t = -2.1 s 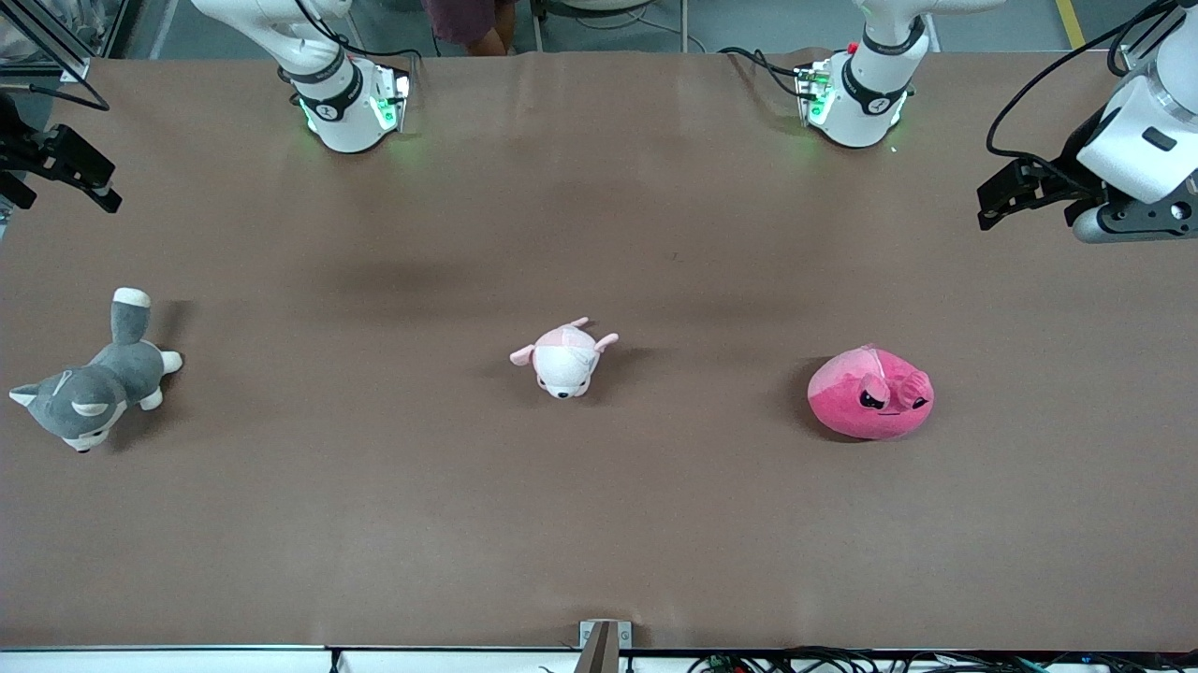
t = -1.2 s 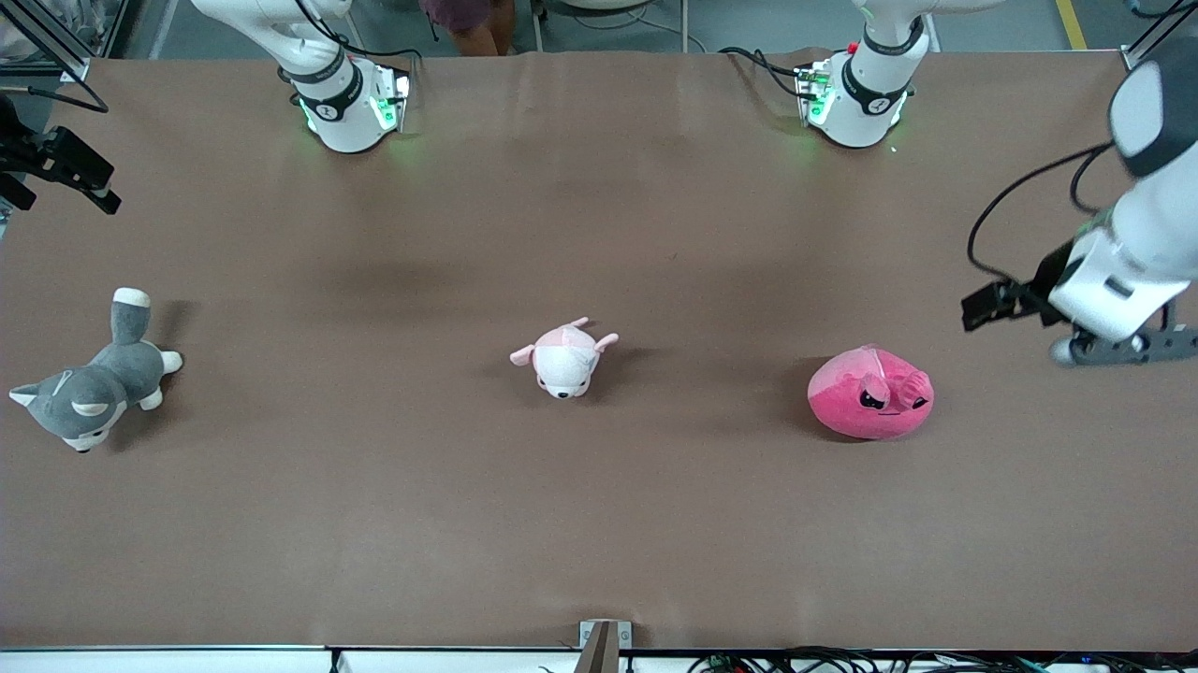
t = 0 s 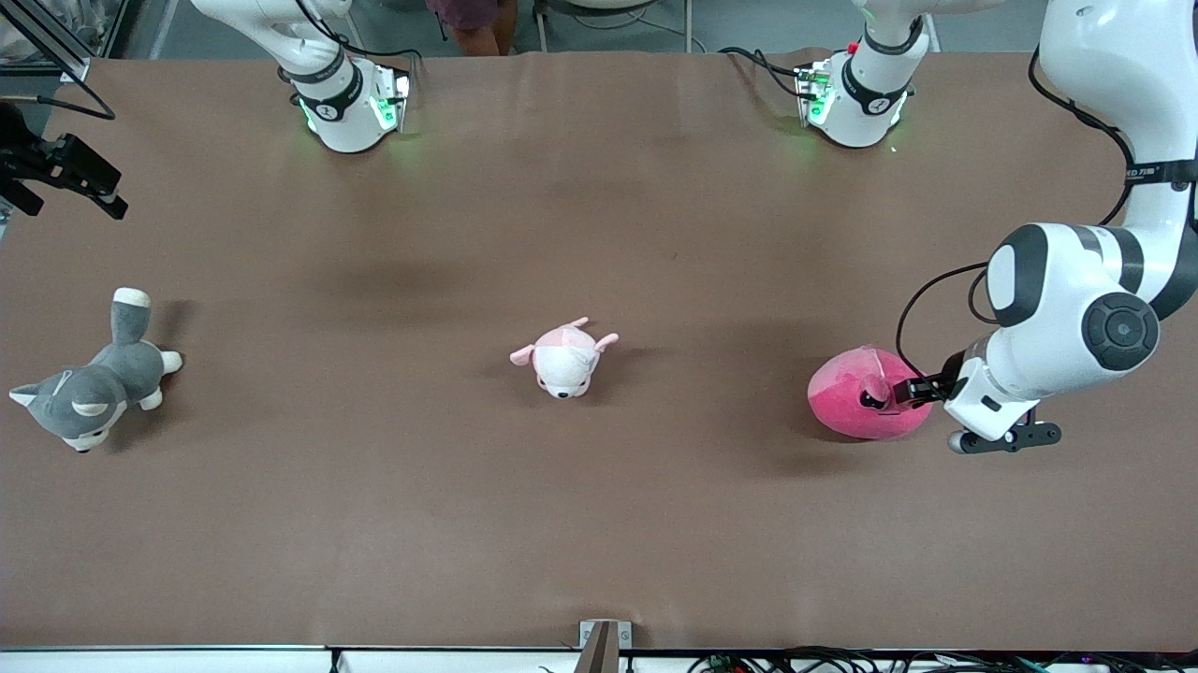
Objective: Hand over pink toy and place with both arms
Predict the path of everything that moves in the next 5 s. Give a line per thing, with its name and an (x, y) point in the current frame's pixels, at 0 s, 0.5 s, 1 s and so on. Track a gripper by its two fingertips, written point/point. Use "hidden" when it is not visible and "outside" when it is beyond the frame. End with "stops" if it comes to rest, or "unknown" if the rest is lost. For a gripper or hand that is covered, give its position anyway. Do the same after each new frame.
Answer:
round bright pink plush toy: (870, 393) (870, 393) (864, 406) (777, 375) (662, 325) (560, 283) (538, 289) (515, 296) stops
robot's left gripper: (900, 399)/(943, 394) (911, 395)/(921, 394) (893, 389)/(899, 389) (811, 355)/(817, 356) (668, 269)/(675, 269) (568, 256)/(574, 255) (514, 267)/(520, 265) stops
robot's right gripper: (41, 209)/(119, 213) (45, 212)/(123, 216) (49, 213)/(127, 217) (131, 202)/(198, 192) (247, 202)/(288, 179) (306, 202)/(340, 179) (357, 231)/(392, 210) (405, 253)/(442, 232) (427, 267)/(465, 247) (445, 278)/(481, 261) (463, 277)/(471, 273)

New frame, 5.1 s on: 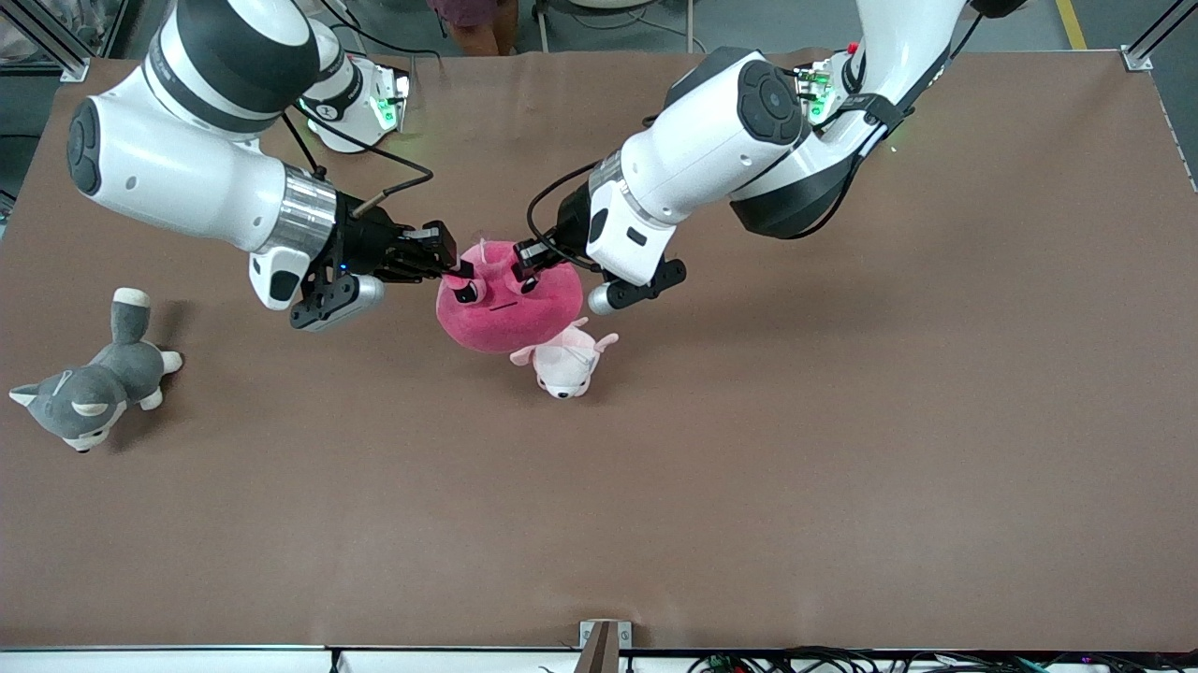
round bright pink plush toy: (509, 299) (491, 311) (462, 326) (408, 344) (355, 363) (340, 369) stops
robot's left gripper: (516, 274)/(521, 272) (512, 291)/(551, 277) (668, 387)/(720, 361) (871, 405)/(933, 386) (969, 362)/(1045, 348) (1024, 306)/(1106, 302) (1017, 259)/(1097, 255) (1011, 253)/(1089, 250) (1001, 250)/(1079, 249) (995, 244)/(1075, 244) (985, 242)/(1066, 245)
robot's right gripper: (466, 276)/(471, 273) (468, 275)/(474, 272) (405, 316)/(410, 314) (339, 359)/(343, 359) (292, 365)/(295, 365) (306, 353)/(308, 353) (303, 356)/(304, 355) (294, 360)/(300, 358) (185, 361)/(215, 353) (91, 316)/(154, 313) (19, 296)/(98, 296)

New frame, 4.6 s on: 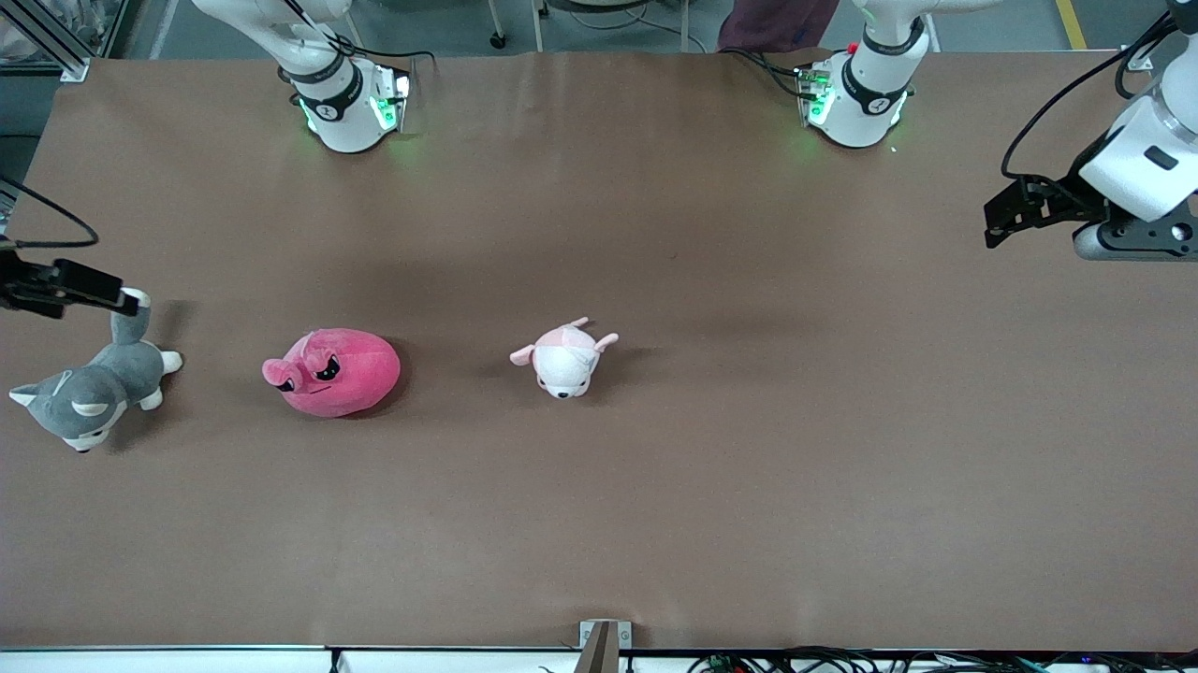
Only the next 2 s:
robot's right gripper: (65, 310)/(134, 308) (20, 294)/(99, 295) outside/(77, 286) (12, 260)/(93, 262) (20, 259)/(99, 261)

